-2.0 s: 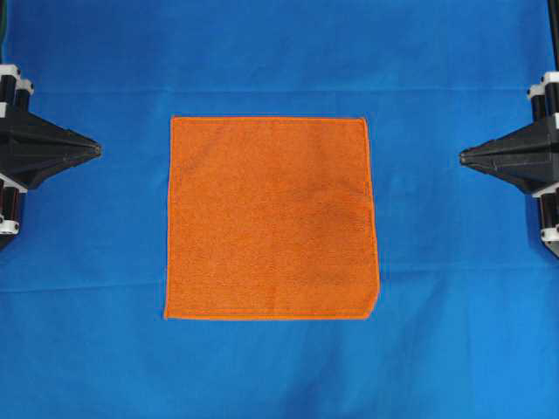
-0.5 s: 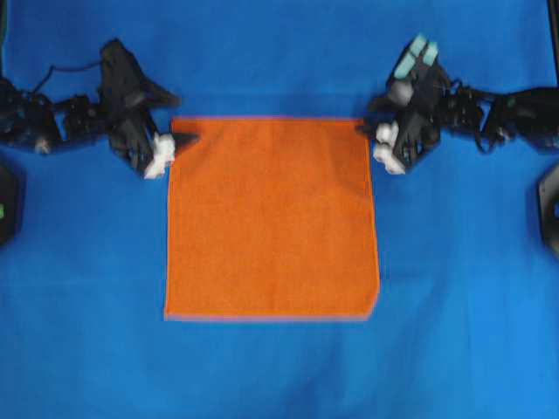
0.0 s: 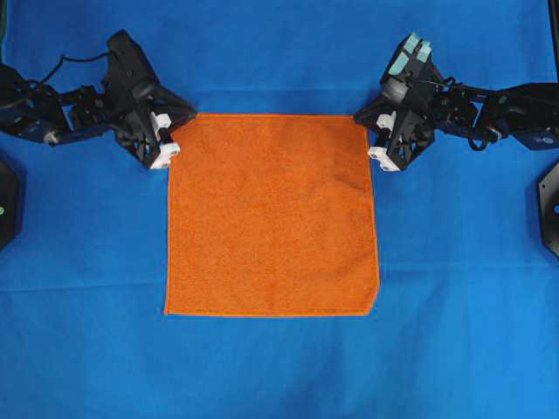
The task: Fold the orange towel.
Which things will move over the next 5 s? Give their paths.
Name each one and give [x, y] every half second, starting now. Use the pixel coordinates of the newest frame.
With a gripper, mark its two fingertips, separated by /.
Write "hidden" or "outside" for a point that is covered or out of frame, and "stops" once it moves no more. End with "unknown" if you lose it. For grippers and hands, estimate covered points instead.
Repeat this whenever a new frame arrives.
orange towel: [271, 216] [271, 214] [271, 214] [272, 228] [273, 251] [273, 261] stops
robot's left gripper: [190, 111]/[193, 118] [188, 116]/[190, 120] [188, 107]/[189, 111] [187, 153]/[188, 158] [185, 243]/[185, 248] [190, 291]/[190, 297] [193, 289]/[192, 304] [191, 261]/[186, 308] [191, 194]/[193, 238] [185, 197]/[188, 237] [179, 212]/[180, 224]
robot's right gripper: [356, 123]/[362, 111] [354, 119]/[361, 106] [355, 114]/[362, 101] [361, 157]/[366, 143] [373, 251]/[375, 235] [375, 286]/[376, 270] [369, 297]/[371, 269] [370, 301]/[373, 253] [363, 227]/[374, 182] [358, 243]/[368, 200] [363, 234]/[367, 217]

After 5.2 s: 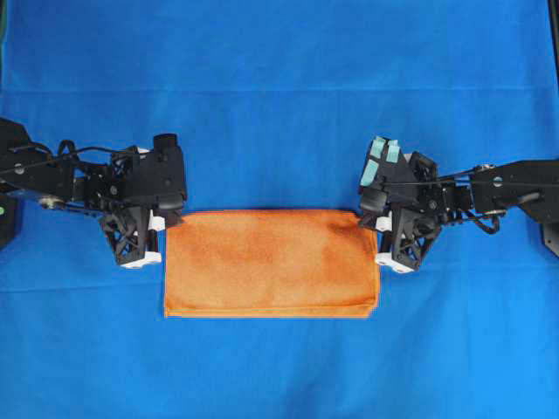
orange towel: [272, 264] [275, 256] [287, 226] [300, 194] [306, 175] [318, 170] [361, 176] [335, 185] [315, 188] [305, 186] [303, 187]
robot's left gripper: [178, 217]/[178, 222] [176, 213]/[177, 218] [168, 208]/[169, 214] [220, 235]/[219, 241] [300, 258]/[299, 265] [356, 265]/[354, 272] [386, 272]/[385, 278] [294, 274]/[293, 280] [288, 272]/[287, 280] [272, 244]/[264, 300] [225, 214]/[216, 274]
robot's right gripper: [363, 233]/[367, 218] [372, 222]/[375, 206] [390, 203]/[393, 185] [368, 123]/[375, 106] [307, 52]/[314, 34] [325, 54]/[332, 36] [360, 66]/[367, 49] [298, 87]/[303, 71] [292, 91]/[296, 75] [293, 105]/[308, 54] [330, 115]/[345, 60]

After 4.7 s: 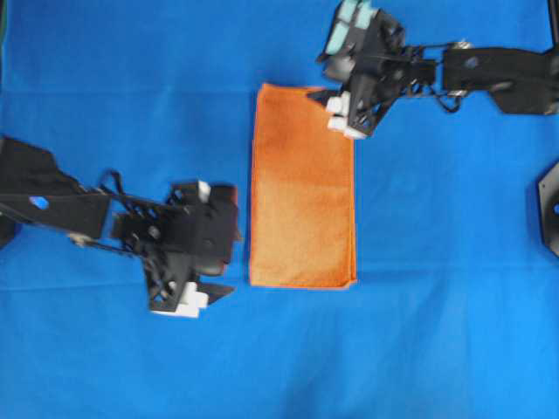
orange towel: [303, 187] [303, 187] [303, 187] [303, 187] [303, 187] [304, 186] [305, 183] [301, 180] [297, 161] [299, 164] [299, 184]
robot's left gripper: [242, 237]/[233, 294] [207, 168]/[204, 229] [168, 134]/[169, 194] [175, 131]/[176, 191] [225, 64]/[244, 113] [249, 59]/[270, 99] [256, 72]/[267, 95] [262, 84]/[264, 88] [260, 59]/[262, 64] [257, 63]/[259, 68] [250, 148]/[251, 154]
robot's right gripper: [305, 103]/[320, 51] [364, 144]/[377, 86] [402, 180]/[406, 121] [400, 167]/[407, 109] [363, 112]/[383, 65] [341, 111]/[362, 71] [346, 111]/[356, 92] [343, 113]/[350, 99] [344, 84]/[351, 70] [346, 77]/[353, 62] [354, 157]/[358, 140]

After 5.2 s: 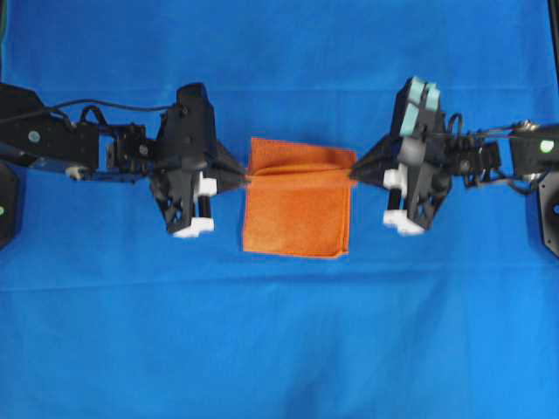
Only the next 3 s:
orange towel: [299, 196] [298, 206] stops
robot's left gripper: [247, 180]/[248, 186] [247, 224]/[247, 229] [245, 210]/[245, 246] [225, 193]/[223, 245] [154, 160]/[148, 219] [87, 138]/[85, 194] [79, 134]/[79, 190]
robot's right gripper: [353, 188]/[356, 171] [349, 227]/[352, 211] [342, 249]/[351, 201] [343, 231]/[352, 176] [412, 193]/[420, 129] [471, 193]/[476, 132] [469, 199]/[472, 140]

